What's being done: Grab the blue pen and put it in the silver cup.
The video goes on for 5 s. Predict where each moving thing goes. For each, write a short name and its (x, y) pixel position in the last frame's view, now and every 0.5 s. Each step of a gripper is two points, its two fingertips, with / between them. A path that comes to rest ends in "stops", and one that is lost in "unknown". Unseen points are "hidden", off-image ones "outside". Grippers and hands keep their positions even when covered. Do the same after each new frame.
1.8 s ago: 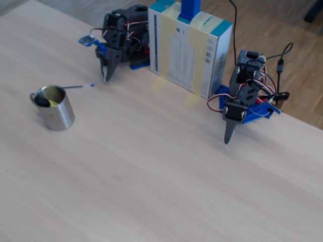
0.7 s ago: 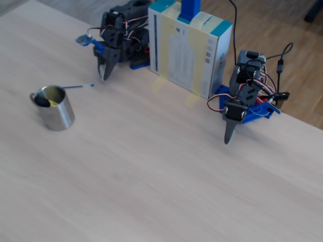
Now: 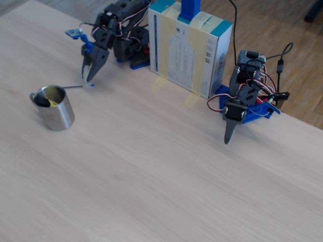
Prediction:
gripper: (82, 83)/(82, 82) (75, 82)/(76, 82) (67, 76)/(68, 76) (60, 70)/(65, 70) (66, 73)/(71, 72) (71, 77)/(76, 75) (71, 77)/(76, 75) (72, 79)/(76, 77) (72, 81)/(76, 79) (75, 85)/(78, 83) (77, 89)/(81, 86)

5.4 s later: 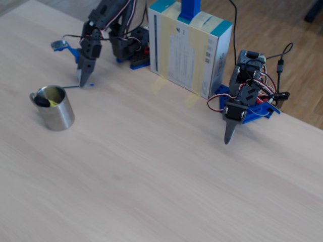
blue pen: (68, 87) (68, 87) (68, 87) (68, 88) (68, 89) (69, 88) (69, 88) (67, 89) (63, 87) (59, 83) (55, 80)
gripper: (76, 90)/(80, 87) (73, 93)/(77, 90) (73, 94)/(77, 91) (75, 93)/(76, 92) (75, 93)/(76, 92) (75, 93)/(76, 92) (75, 91)/(76, 91) (69, 88)/(70, 88) (69, 86)/(69, 86) (68, 86)/(69, 86) (61, 80)/(61, 80)

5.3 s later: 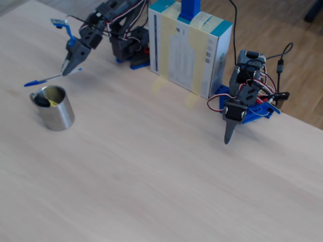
blue pen: (53, 78) (42, 66) (33, 53) (33, 42) (34, 38) (38, 40) (39, 51) (36, 61) (33, 70) (29, 79) (30, 83)
gripper: (57, 76)/(58, 76) (47, 66)/(48, 66) (41, 54)/(41, 54) (41, 44)/(41, 44) (42, 41)/(41, 42) (45, 44)/(44, 45) (46, 53)/(46, 53) (41, 65)/(40, 66) (36, 72)/(35, 73) (35, 79)/(34, 80) (37, 86)/(37, 86)

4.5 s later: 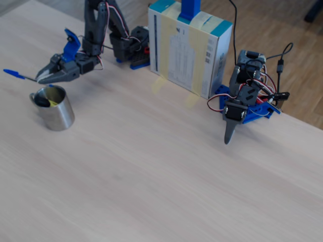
blue pen: (29, 79) (30, 83) (31, 86) (30, 88) (29, 90) (28, 91) (31, 101) (47, 109) stops
gripper: (35, 79)/(34, 80) (37, 86)/(37, 86) (37, 86)/(36, 86) (37, 92)/(37, 92) (36, 94)/(36, 95) (36, 97)/(36, 97) (36, 97)/(36, 97) (35, 97)/(34, 97) (35, 93)/(34, 93) (36, 83)/(35, 84) (42, 70)/(42, 70)

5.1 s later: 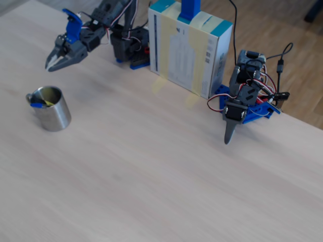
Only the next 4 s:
gripper: (44, 67)/(43, 67) (49, 56)/(49, 56) (54, 57)/(54, 57) (62, 68)/(62, 68) (77, 77)/(77, 77) (94, 83)/(94, 83) (101, 82)/(101, 82) stops

